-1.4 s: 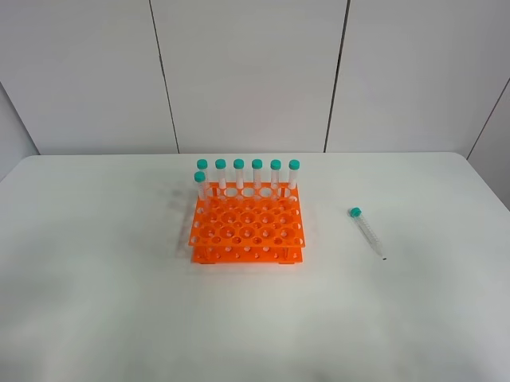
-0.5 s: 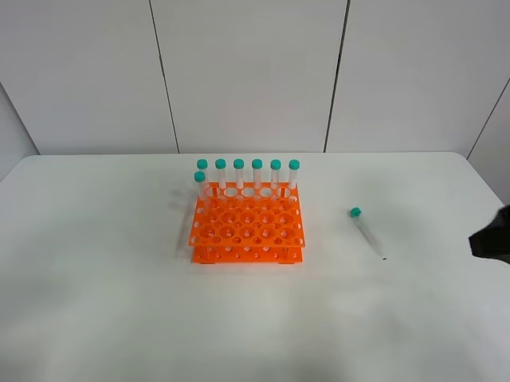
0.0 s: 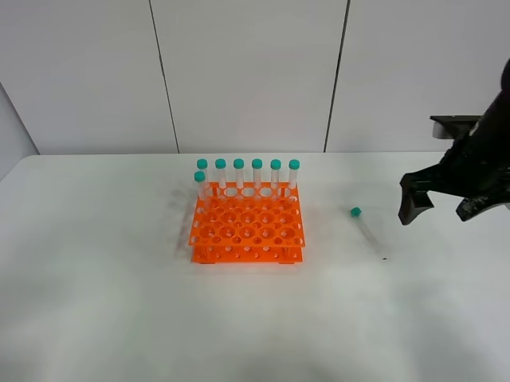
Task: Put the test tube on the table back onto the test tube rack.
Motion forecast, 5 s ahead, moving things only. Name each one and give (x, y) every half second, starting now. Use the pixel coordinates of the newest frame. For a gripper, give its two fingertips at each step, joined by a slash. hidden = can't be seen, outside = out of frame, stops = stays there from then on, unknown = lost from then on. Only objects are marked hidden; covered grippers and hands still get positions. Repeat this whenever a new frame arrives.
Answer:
clear test tube with green cap: (367, 232) (367, 232) (367, 232) (367, 232) (367, 232) (369, 232) (377, 224) (405, 193) (412, 184) (359, 165) (312, 209)
right gripper: (404, 224)/(462, 220) (387, 231)/(439, 225) (369, 238)/(415, 230) (356, 244)/(397, 235) (356, 244)/(395, 235) (365, 244)/(387, 237) (378, 237)/(387, 233) (405, 210)/(412, 206) (411, 203)/(415, 197) (360, 187)/(356, 177) (315, 232)/(310, 222)

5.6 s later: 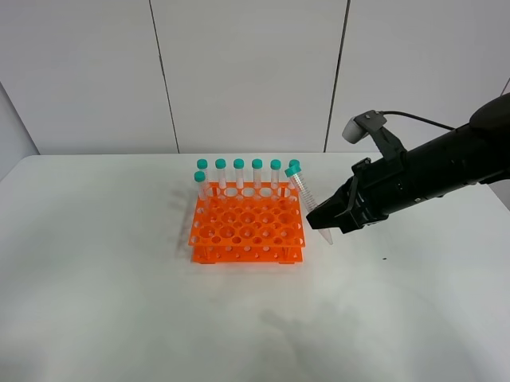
clear test tube with green cap: (310, 205) (308, 205) (287, 208) (287, 207) (286, 207) (285, 207) (283, 207) (285, 207) stops
left gripper: outside (28, 164)/(28, 152) (182, 157)/(182, 148) (251, 158)/(250, 149) (274, 164)/(273, 155) (285, 168)/(284, 158) stops
right gripper: (312, 228)/(308, 217) (309, 229)/(305, 218) (289, 232)/(284, 221) (288, 231)/(284, 220) (287, 230)/(283, 220) (286, 230)/(282, 220) (283, 231)/(279, 220) (278, 233)/(274, 221) (296, 225)/(291, 212) (358, 214)/(405, 200) (414, 227)/(471, 219)

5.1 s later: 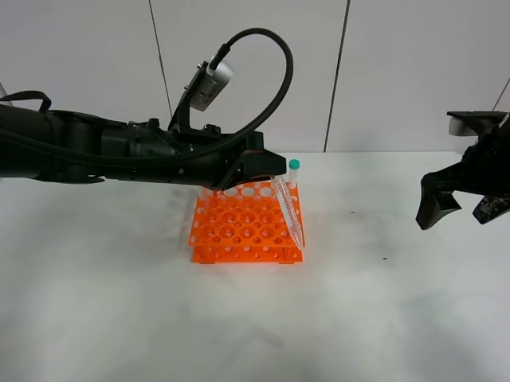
clear test tube with green cap: (288, 208) (288, 208) (288, 208) (281, 192) (261, 154) (202, 124) (191, 132) (221, 164) (221, 168) (220, 175) (220, 181)
left gripper: (284, 169)/(284, 160) (284, 169)/(284, 160) (284, 169)/(284, 160) (278, 151)/(277, 140) (258, 112)/(258, 98) (203, 106)/(208, 85) (203, 127)/(200, 100) (241, 160)/(233, 133) (246, 159)/(236, 136) (242, 165)/(231, 144) (239, 171)/(228, 152)
right gripper: (422, 229)/(481, 223) (456, 209)/(508, 205) (506, 299)/(508, 298) outside outside outside outside outside outside outside outside

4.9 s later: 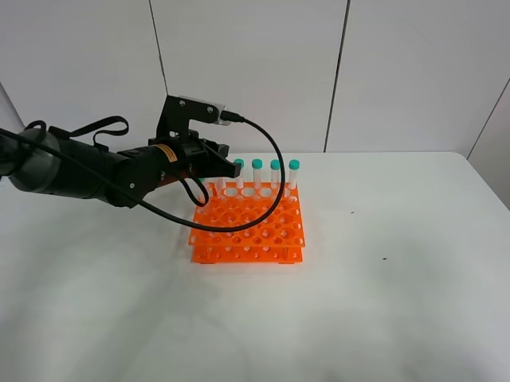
clear test tube with green cap: (220, 180) (220, 185) (221, 196) stops
left gripper: (239, 170)/(228, 150) (239, 175)/(228, 157) (241, 188)/(229, 169) (241, 192)/(229, 174) (241, 189)/(230, 172) (234, 178)/(229, 160) (220, 163)/(223, 142) (202, 148)/(213, 125) (92, 158)/(125, 155) (30, 172)/(72, 171) outside

